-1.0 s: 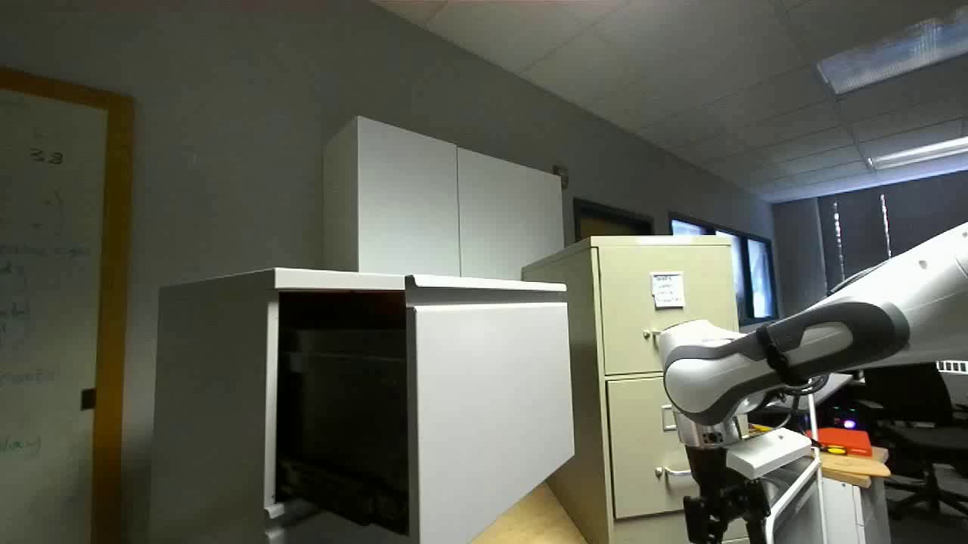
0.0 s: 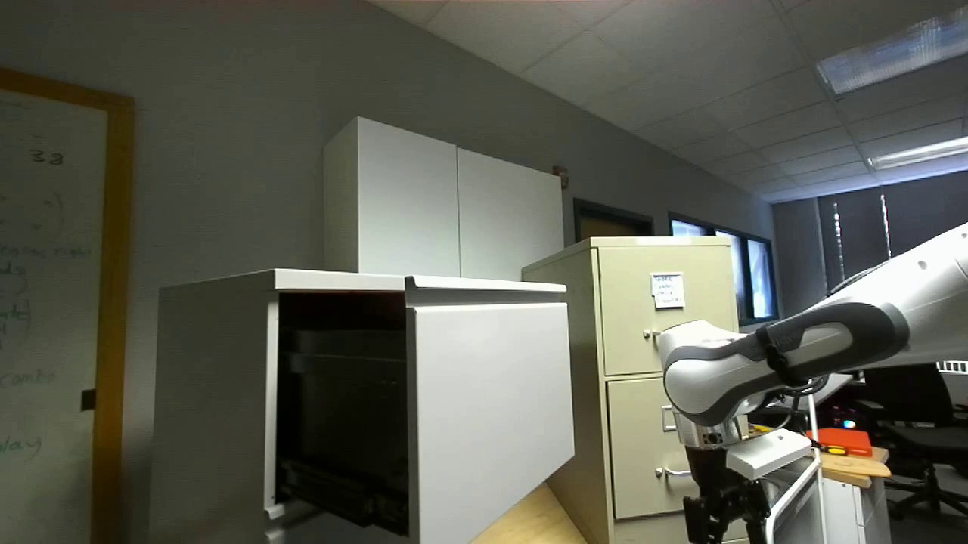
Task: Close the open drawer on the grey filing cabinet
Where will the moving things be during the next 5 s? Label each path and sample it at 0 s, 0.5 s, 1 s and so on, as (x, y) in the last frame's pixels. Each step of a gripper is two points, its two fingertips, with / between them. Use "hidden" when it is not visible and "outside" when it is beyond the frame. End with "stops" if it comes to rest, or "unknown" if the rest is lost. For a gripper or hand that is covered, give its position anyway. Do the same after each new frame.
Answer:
grey filing cabinet drawer: (433, 405) (433, 405) (433, 405) (433, 405) (433, 405) (433, 405) (433, 405) (427, 403) (408, 401) (383, 397) (369, 393)
gripper: outside outside (713, 509)/(680, 531) (671, 469)/(647, 485) (620, 455)/(613, 459) (580, 434)/(580, 434) (533, 410)/(533, 410) (486, 382)/(486, 382) (448, 378)/(448, 378) (389, 369)/(389, 369) (357, 363)/(357, 363)

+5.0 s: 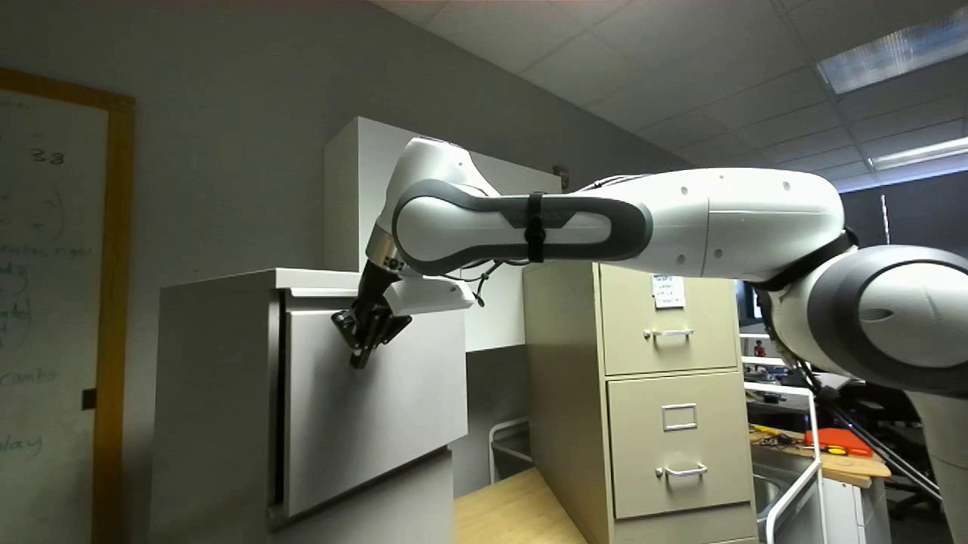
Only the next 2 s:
gripper: (357, 363)/(357, 363) (354, 362)/(353, 362) (332, 347)/(332, 347) (327, 333)/(327, 333) (330, 335)/(330, 335)

